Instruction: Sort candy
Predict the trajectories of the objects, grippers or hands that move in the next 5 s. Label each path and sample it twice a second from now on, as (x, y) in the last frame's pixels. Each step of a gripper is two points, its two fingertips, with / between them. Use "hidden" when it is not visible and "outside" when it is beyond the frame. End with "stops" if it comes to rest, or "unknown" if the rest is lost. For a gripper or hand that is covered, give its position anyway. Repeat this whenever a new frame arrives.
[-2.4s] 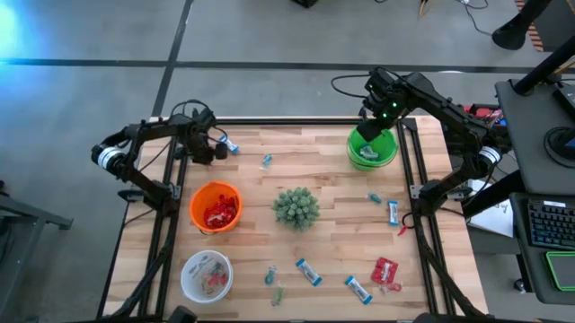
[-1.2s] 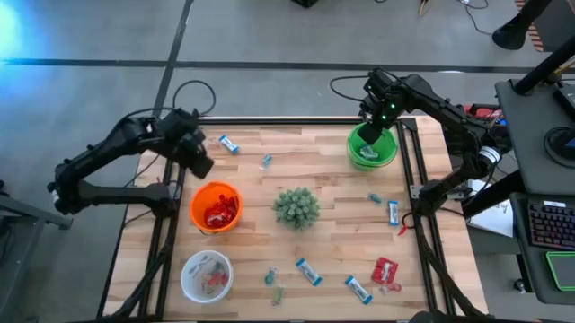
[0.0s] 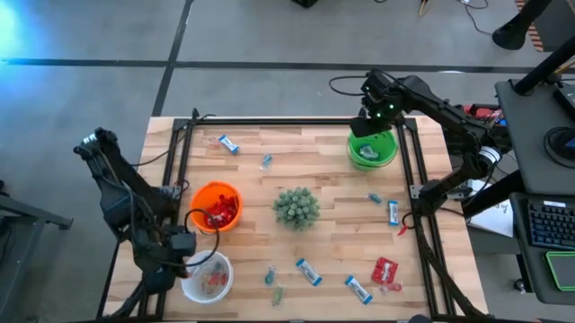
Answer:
robot's left gripper: (185, 276)/(185, 276) (185, 272)/(183, 279) (189, 241)/(189, 250) (194, 215)/(195, 224) (195, 206)/(196, 215) stops
robot's right gripper: (360, 136)/(368, 134) (358, 138)/(366, 136) (346, 165)/(353, 163) (328, 200)/(334, 195) (317, 242)/(322, 235) (309, 254)/(316, 247) (307, 270)/(313, 262) (308, 274)/(315, 266) (312, 276)/(313, 275) (313, 270)/(313, 270) (331, 226)/(331, 226)

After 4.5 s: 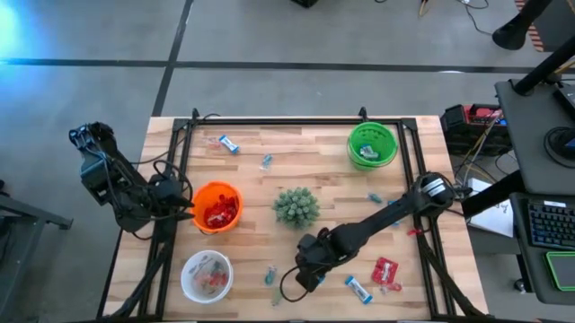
blue and white candy bar: (313, 271) hidden hidden (370, 146) (373, 140) (367, 151) stops
robot's left gripper: (194, 207)/(194, 216) (193, 205)/(194, 213) (192, 189)/(194, 197) (190, 170)/(194, 176) (191, 171)/(196, 178) (191, 158)/(197, 164) (175, 142)/(182, 147) (170, 131)/(180, 136) (166, 130)/(175, 134) (173, 126)/(183, 130) (180, 110)/(191, 114)
robot's right gripper: (313, 270)/(313, 270) (331, 226)/(331, 226) (341, 174)/(341, 174) (366, 136)/(366, 136) (376, 135)/(376, 134) (370, 134)/(376, 129) (368, 132)/(375, 128) (364, 128)/(370, 124) stops

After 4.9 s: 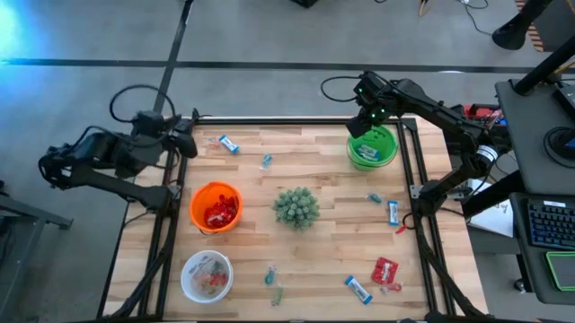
robot's left gripper: (184, 117)/(195, 121) (180, 103)/(191, 108) (202, 109)/(210, 113) (211, 121)/(220, 124) (223, 134)/(232, 137) (219, 141)/(227, 145) (211, 146)/(214, 154) (213, 158)/(215, 165) (224, 148)/(229, 154) (218, 152)/(226, 155) (223, 148)/(232, 149)

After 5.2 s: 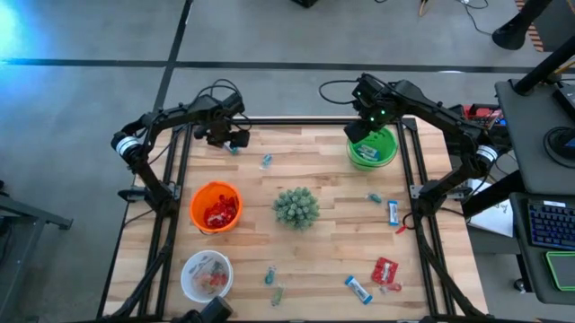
robot's left gripper: (222, 148)/(231, 150) (222, 149)/(232, 147) (226, 161)/(236, 158) (233, 156)/(241, 151) (230, 153)/(238, 148) (228, 151)/(236, 146) (228, 150)/(237, 146) (225, 149)/(233, 145) (226, 152)/(233, 147) (230, 148)/(230, 148) (233, 145)/(234, 144)

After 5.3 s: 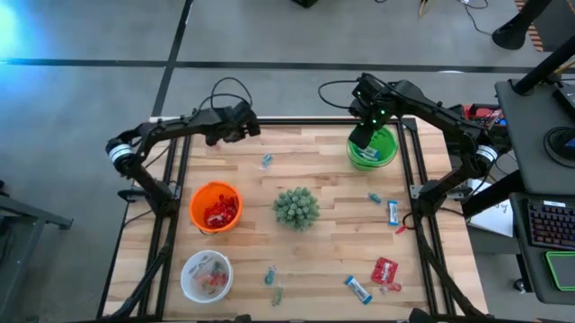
blue and white candy bar: hidden hidden (254, 125) (257, 126) (264, 125) (267, 125) (267, 125) (267, 126) (272, 127) (293, 133) (305, 136)
robot's left gripper: (237, 135)/(237, 135) (241, 125)/(242, 124) (253, 130)/(254, 130) (256, 132)/(256, 133) (263, 131)/(264, 131) (267, 130)/(267, 131) (267, 131)/(267, 132) (267, 131)/(267, 132) (265, 127)/(267, 132) (259, 132)/(262, 140) (247, 127)/(251, 137)
robot's right gripper: (358, 134)/(362, 129) (357, 133)/(360, 128) (334, 128)/(338, 125) (301, 120)/(305, 116) (289, 119)/(294, 114) (273, 126)/(278, 121) (265, 121)/(270, 117) (266, 120)/(267, 119) (268, 121)/(268, 120) (276, 128)/(276, 128) (317, 137)/(318, 137)

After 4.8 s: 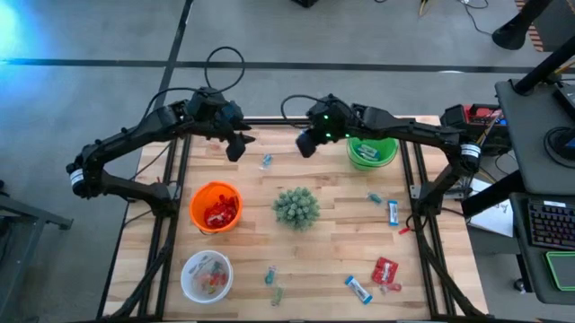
blue and white candy bar: (305, 136) hidden hidden (380, 139) (377, 145) (371, 147) (367, 148) (365, 149) hidden hidden hidden
robot's left gripper: (251, 131)/(254, 140) (239, 136)/(243, 145) (233, 127)/(239, 135) (225, 118)/(233, 125) (224, 119)/(232, 126) (224, 119)/(231, 127) (224, 119)/(232, 127) (224, 119)/(232, 127) (224, 119)/(231, 127) (223, 125)/(229, 134) (223, 126)/(228, 135)
robot's right gripper: (299, 136)/(300, 136) (337, 132)/(338, 132) (374, 122)/(375, 121) (378, 129)/(379, 129) (376, 138)/(377, 138) (371, 136)/(375, 134) (365, 133)/(369, 131) (357, 117)/(361, 115) (353, 147)/(357, 145) (364, 182)/(368, 178) (378, 195)/(382, 191)

